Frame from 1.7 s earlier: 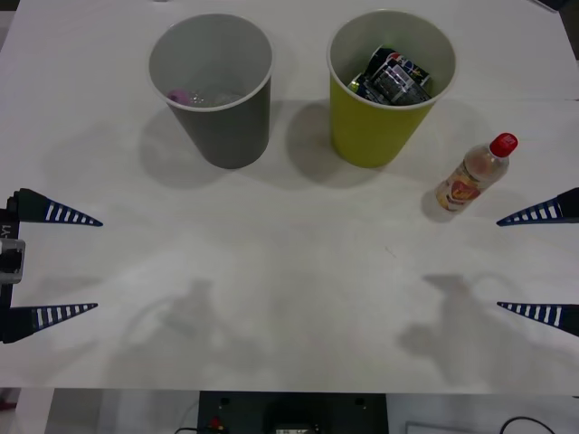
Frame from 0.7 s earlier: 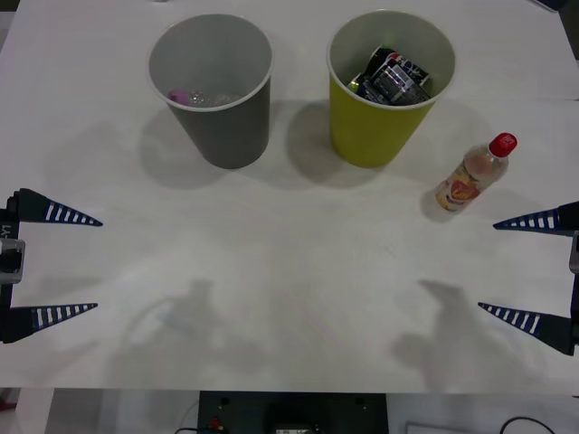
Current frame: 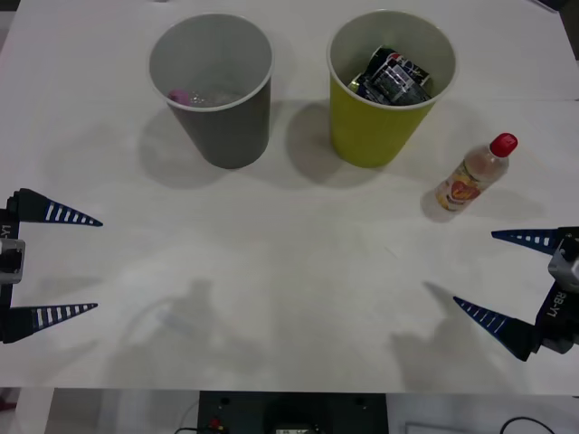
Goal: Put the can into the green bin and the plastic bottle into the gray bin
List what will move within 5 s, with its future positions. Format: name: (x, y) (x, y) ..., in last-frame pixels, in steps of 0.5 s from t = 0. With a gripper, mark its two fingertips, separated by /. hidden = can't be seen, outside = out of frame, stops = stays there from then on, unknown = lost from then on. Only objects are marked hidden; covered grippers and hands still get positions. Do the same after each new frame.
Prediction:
robot's right gripper: (461, 297)/(495, 237) (454, 280)/(503, 239) (452, 254)/(510, 234) (449, 239)/(510, 227) (443, 222)/(501, 217) (441, 207)/(498, 205) (442, 187)/(500, 187) (441, 174)/(498, 175) (438, 167)/(493, 168) (457, 167)/(473, 168) (459, 165)/(470, 165)

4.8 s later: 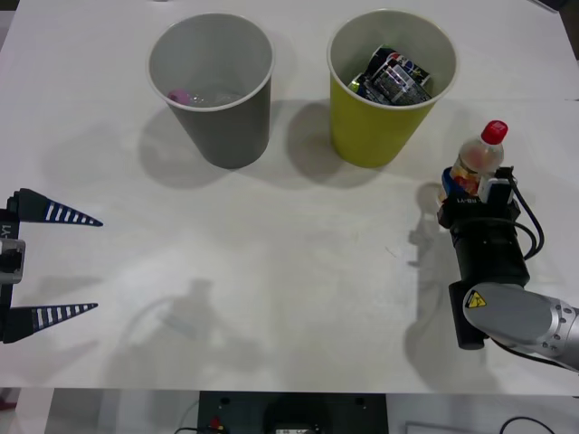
plastic bottle with red cap: (471, 168) (464, 171) (457, 174) (453, 172) (456, 162) (459, 152) (442, 117) (417, 69) (362, 30) (290, 6) (236, 2)
robot's right gripper: (459, 167)/(470, 167) (460, 165)/(470, 164) (448, 175)/(458, 171) (437, 186)/(445, 179) (441, 190)/(447, 182) (445, 179)/(451, 172) (435, 140)/(441, 132) (402, 92)/(409, 83) (343, 43)/(349, 33) (271, 13)/(278, 4) (220, 2)/outside

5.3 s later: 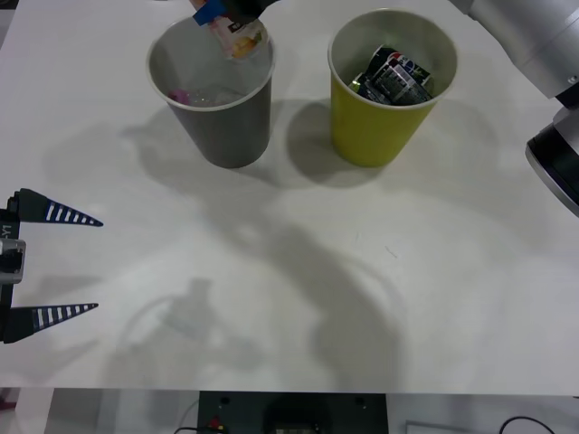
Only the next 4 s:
plastic bottle with red cap: (215, 5) (208, 44) (225, 61) stops
robot's right gripper: (201, 3)/outside (184, 22)/outside (202, 17)/outside (252, 9)/outside (330, 43)/outside (395, 108)/(410, 41) (446, 190)/(452, 113) (484, 270)/(479, 190) (496, 302)/(491, 223)

